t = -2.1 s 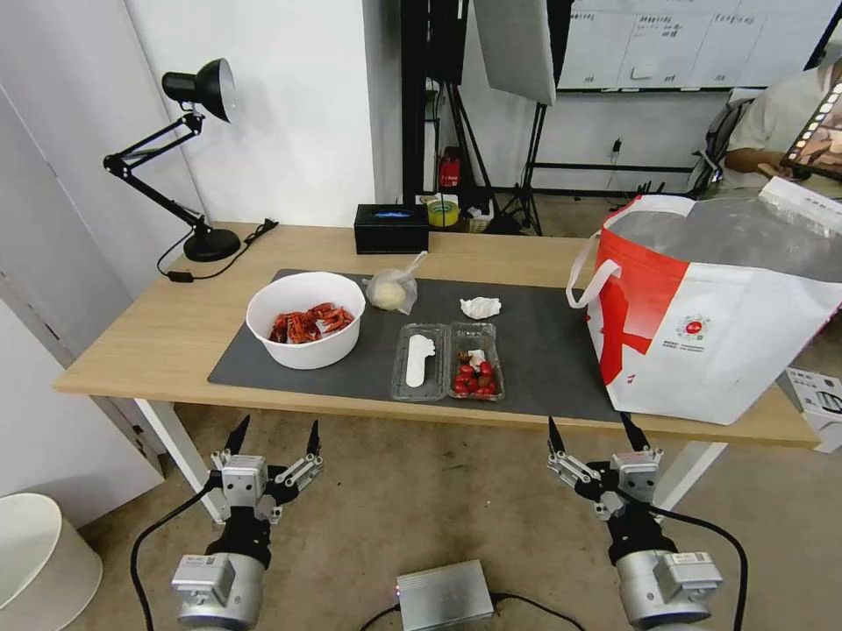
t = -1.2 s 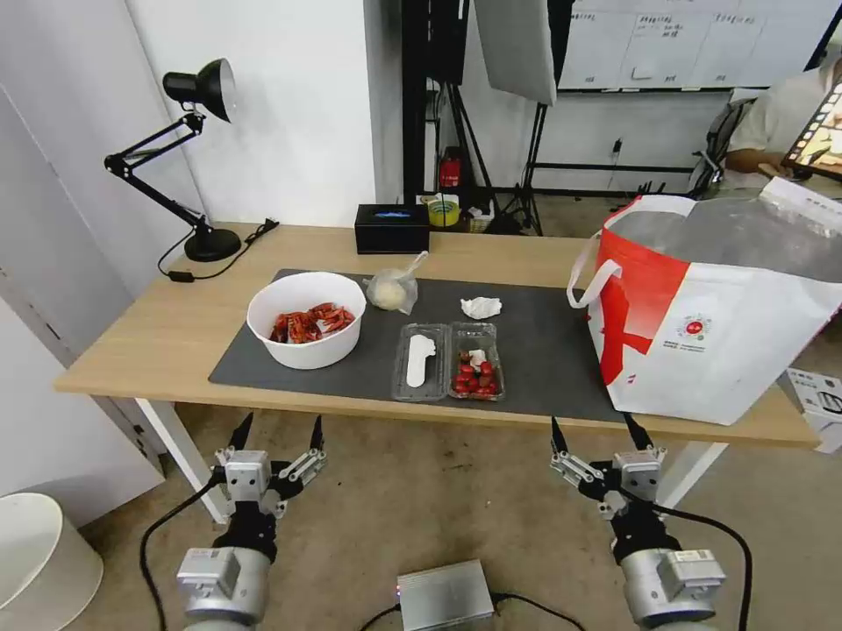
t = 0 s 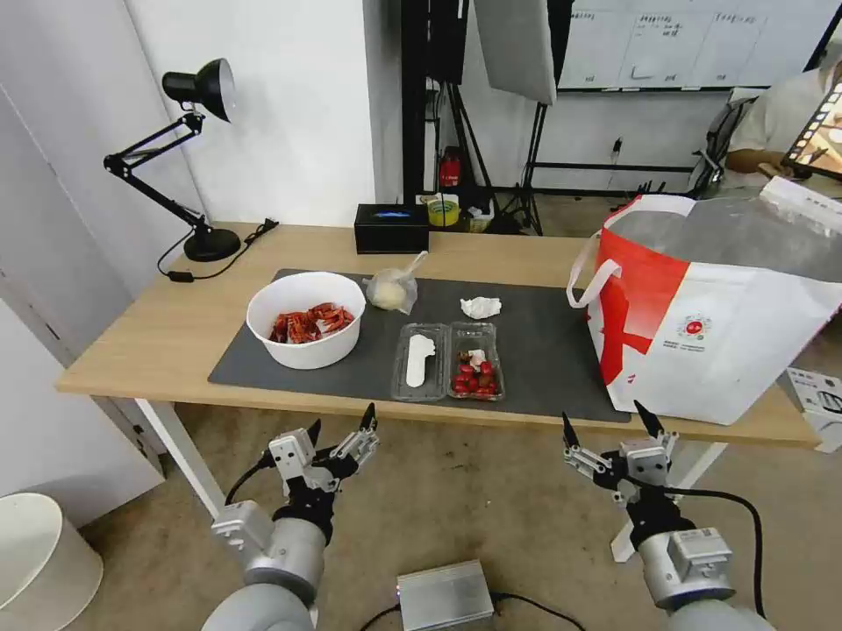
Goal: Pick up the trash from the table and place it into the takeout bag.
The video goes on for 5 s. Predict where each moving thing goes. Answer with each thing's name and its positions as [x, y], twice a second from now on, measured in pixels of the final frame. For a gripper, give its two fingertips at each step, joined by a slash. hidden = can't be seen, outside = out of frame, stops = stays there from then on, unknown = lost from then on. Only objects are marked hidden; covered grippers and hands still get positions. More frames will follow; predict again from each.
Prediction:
robot's left gripper: [318, 425]/[373, 406] [332, 431]/[381, 406] [361, 443]/[403, 411] [387, 448]/[424, 412] [387, 449]/[425, 413] [389, 449]/[427, 413] [393, 445]/[431, 410] [394, 439]/[432, 404] [397, 432]/[433, 396] [404, 424]/[440, 388] [412, 415]/[447, 379]

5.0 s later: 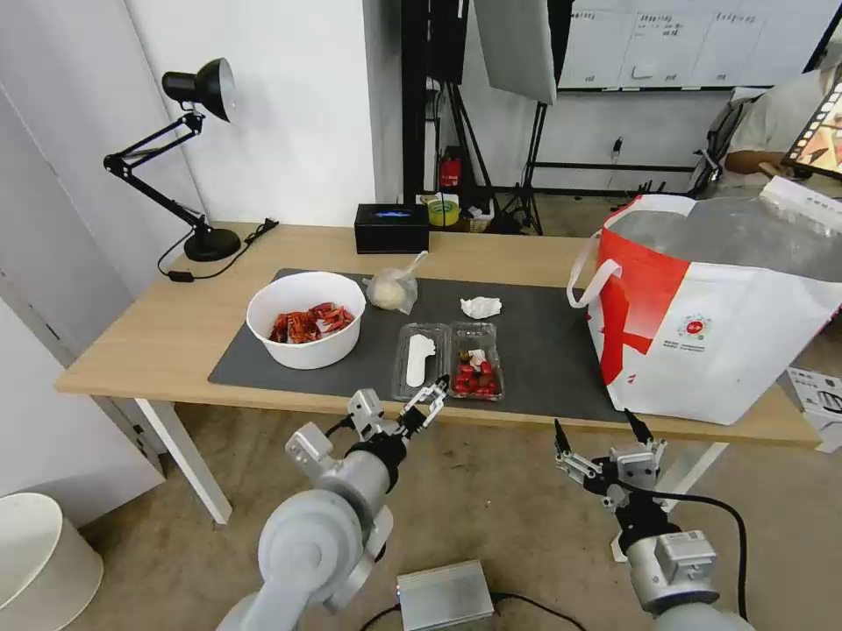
robot's left gripper: [412, 415]/[447, 379] [418, 410]/[454, 374] [424, 413]/[460, 376] [433, 409]/[470, 372] [434, 410]/[471, 372] [435, 406]/[472, 368] [433, 407]/[468, 369] [430, 407]/[465, 368] [428, 404]/[463, 365] [427, 402]/[461, 363] [426, 397]/[458, 355]
robot's right gripper: [627, 414]/[557, 424] [628, 415]/[559, 425] [630, 415]/[560, 424] [631, 416]/[561, 425] [630, 418]/[560, 426] [628, 419]/[559, 427] [627, 420]/[558, 429] [626, 422]/[557, 429] [620, 427]/[552, 434] stops

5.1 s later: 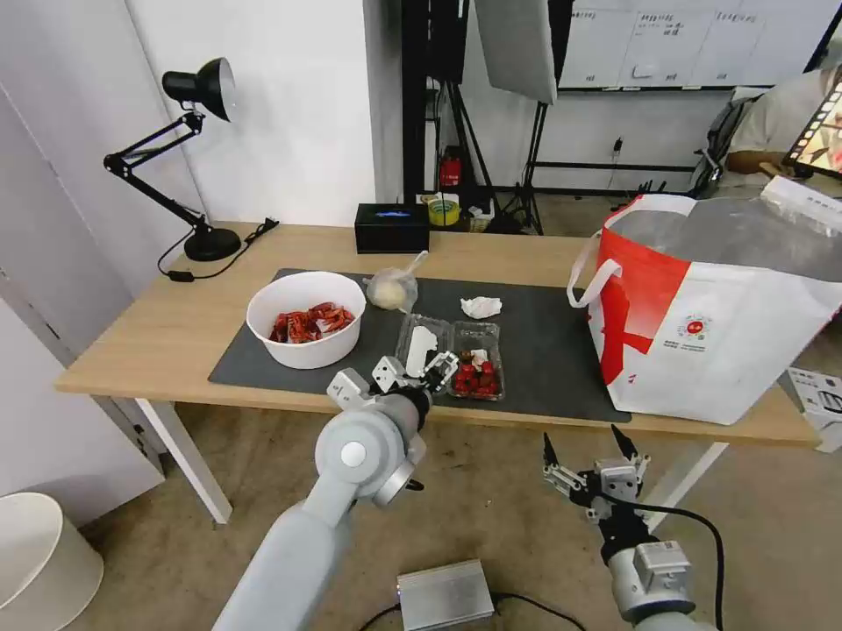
clear plastic clamshell fruit box: [450, 359] [459, 351] [470, 351] [475, 356] stops
robot's left gripper: [425, 396]/[457, 354] [431, 384]/[462, 342] [437, 375]/[469, 333] [450, 365]/[483, 324] [458, 356]/[495, 317] [472, 334]/[499, 319] [472, 346]/[473, 345] [462, 363]/[462, 363] [466, 371]/[466, 371] [465, 379]/[466, 379] [463, 382]/[464, 382]
robot's right gripper: [614, 430]/[546, 438] [610, 431]/[543, 439] [609, 431]/[542, 440] [608, 432]/[542, 440] [611, 429]/[544, 437] [617, 423]/[549, 431] [617, 424]/[548, 432] [611, 425]/[546, 427] [612, 425]/[549, 420] [601, 405]/[545, 390] [577, 388]/[532, 364]

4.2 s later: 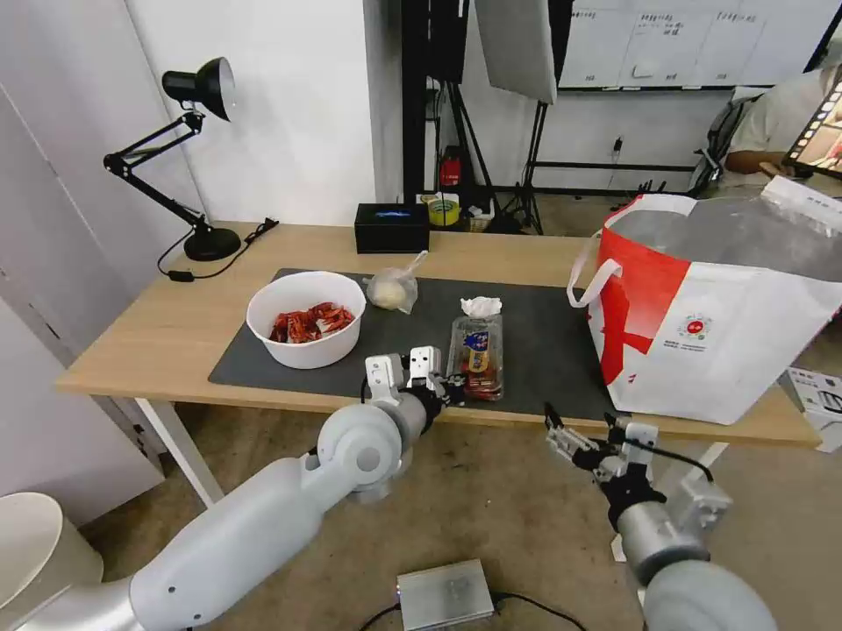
robot's right gripper: [607, 420]/[547, 410] [591, 395]/[540, 376] [567, 382]/[527, 354] [560, 356]/[520, 327] [541, 357]/[500, 329] [528, 345]/[487, 319] [527, 346]/[485, 321] [518, 351]/[477, 325] [512, 349]/[477, 325] [511, 354]/[476, 330] [499, 352]/[479, 337]

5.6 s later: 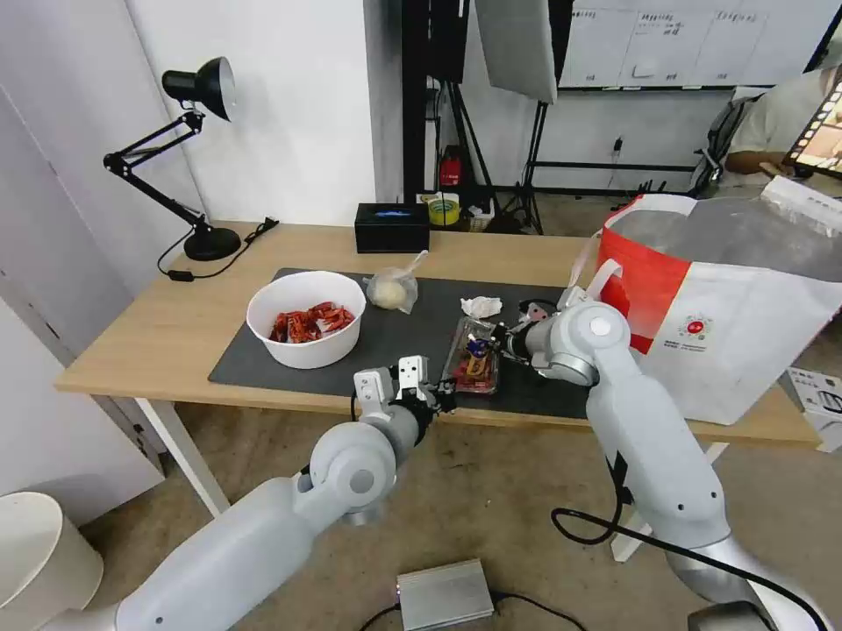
clear plastic clamshell fruit box: [471, 356] [473, 355] [474, 352] [484, 333] [498, 304] [527, 264] [577, 243] [627, 223] [674, 207] [704, 205] [716, 195]
robot's left gripper: [455, 380]/[455, 380] [446, 372]/[452, 371] [416, 360]/[448, 355] [387, 367]/[438, 357] [373, 371]/[424, 360] [345, 371]/[397, 359] [311, 379]/[364, 364] [314, 381]/[367, 366] [323, 385]/[376, 371] stops
robot's right gripper: [488, 348]/[488, 348] [489, 348]/[488, 348] [490, 338]/[489, 338] [497, 318]/[496, 317] [510, 286]/[510, 286] [540, 236]/[540, 236] [566, 201]/[565, 201] [637, 182]/[637, 182] [710, 178]/[710, 178] [737, 183]/[737, 183] [750, 168]/[750, 168]

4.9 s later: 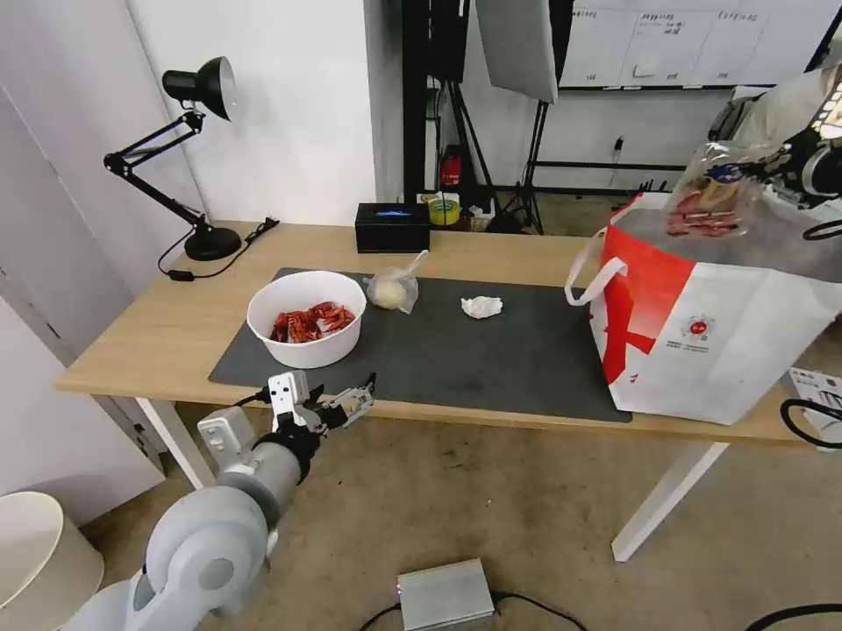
clear plastic clamshell fruit box: [714, 191] [724, 210] [713, 234] [710, 241] [709, 242] hidden hidden hidden hidden hidden hidden
robot's left gripper: [321, 389]/[374, 375] [323, 389]/[377, 375] [325, 388]/[378, 374] [326, 389]/[379, 376] [326, 390]/[380, 377] [324, 387]/[378, 374] [322, 387]/[376, 374] [313, 388]/[368, 374] [311, 379]/[368, 371] [297, 375]/[357, 369] [284, 377]/[345, 373]
robot's right gripper: [750, 168]/[750, 168] [760, 188]/[760, 187] [748, 216]/[748, 215] [740, 222]/[740, 221] [745, 233]/[735, 215] [760, 244]/[732, 195] [761, 238]/[733, 181] [738, 174]/[710, 127] [705, 169]/[644, 171] [652, 246]/[591, 260] [626, 328]/[566, 339]

